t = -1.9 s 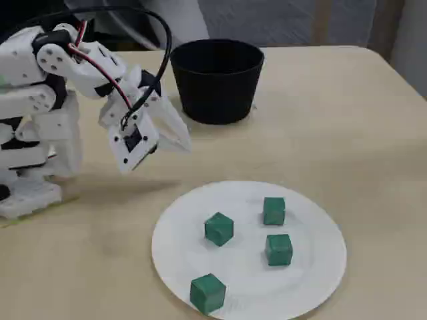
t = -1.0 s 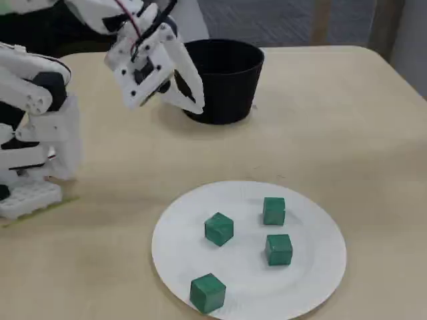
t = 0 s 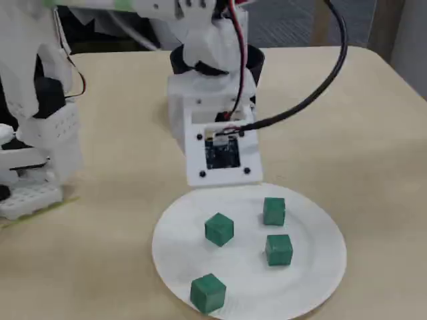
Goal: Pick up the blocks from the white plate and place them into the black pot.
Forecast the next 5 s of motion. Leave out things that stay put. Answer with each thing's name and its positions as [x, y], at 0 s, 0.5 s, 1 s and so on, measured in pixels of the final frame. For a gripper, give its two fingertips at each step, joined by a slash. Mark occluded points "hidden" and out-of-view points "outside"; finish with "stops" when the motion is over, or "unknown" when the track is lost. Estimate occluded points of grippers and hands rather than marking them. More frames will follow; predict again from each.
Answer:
green cube: [279, 250] [279, 250] hidden hidden hidden hidden [335, 128] hidden [213, 33] hidden hidden
gripper: [210, 188]/[234, 187] [218, 225]/[294, 228] [242, 232]/[317, 233] [250, 242]/[319, 245] [256, 251]/[317, 255] [264, 251]/[282, 253] [329, 136]/[348, 129] outside [214, 41]/[221, 31] [224, 56]/[240, 37] [231, 56]/[231, 56]

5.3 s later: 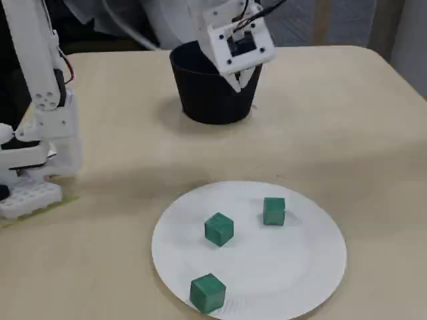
green cube: [219, 229] [219, 229] [219, 229] [219, 229] [220, 230] [223, 233] [221, 216] [227, 125] [232, 33] hidden hidden
gripper: [243, 88]/[243, 88] [189, 165]/[189, 165] [192, 200]/[207, 206] [190, 214]/[234, 234] [209, 231]/[251, 247] [223, 232]/[245, 239] [223, 233]/[237, 238] [291, 173]/[306, 170] [243, 24]/[255, 15] [208, 26]/[215, 16] [218, 37]/[234, 13]

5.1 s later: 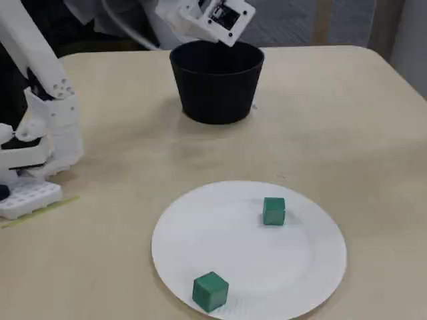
green cube: [210, 291] [210, 291] [210, 291] [210, 291] [210, 291] [210, 291] [210, 291] [216, 293] [239, 283] hidden hidden
gripper: [221, 39]/[237, 16] [258, 73]/[258, 73] [219, 189]/[219, 189] [174, 239]/[174, 239] [187, 252]/[229, 289] [199, 269]/[249, 304] [197, 273]/[240, 305] [205, 283]/[235, 303] [230, 280]/[247, 289] [357, 71]/[373, 60] outside

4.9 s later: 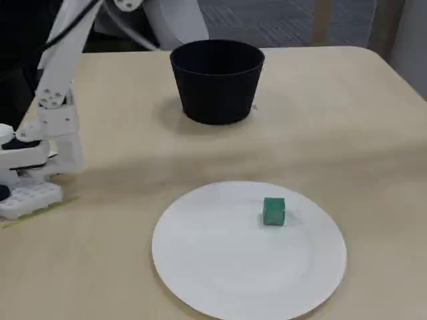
green cube: hidden hidden [226, 20] [220, 37] hidden hidden hidden hidden hidden hidden hidden
gripper: outside outside [218, 31]/[226, 21] [216, 47]/[223, 37] [216, 55]/[220, 50] [250, 100]/[250, 100] [238, 134]/[238, 134] [247, 170]/[247, 170] [248, 170]/[293, 163] [248, 194]/[300, 188] [254, 200]/[307, 197]

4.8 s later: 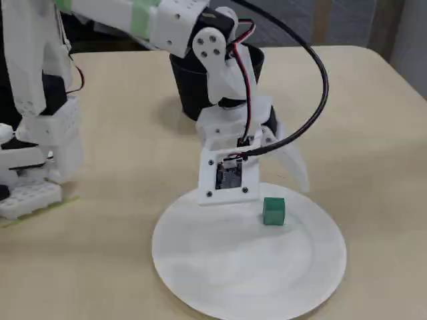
green cube: [274, 211] [274, 211] hidden hidden [322, 58] hidden hidden hidden hidden hidden hidden
gripper: [253, 198]/[305, 193] [253, 206]/[306, 206] [258, 213]/[301, 213] [264, 216]/[280, 216] [329, 87]/[342, 76] [262, 6]/outside [222, 41]/[228, 29] [213, 50]/[229, 20] [233, 59]/[233, 59] [235, 93]/[235, 93] [199, 138]/[199, 138]

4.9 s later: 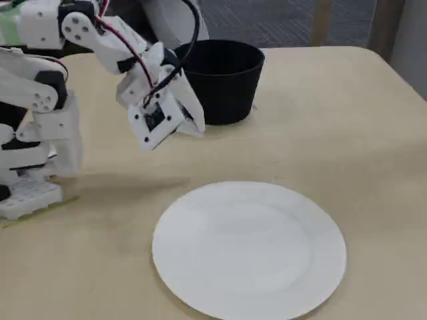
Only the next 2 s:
gripper: [202, 135]/[202, 135] [192, 147]/[192, 147] [191, 147]/[191, 147] [194, 145]/[194, 145] [194, 145]/[194, 145]

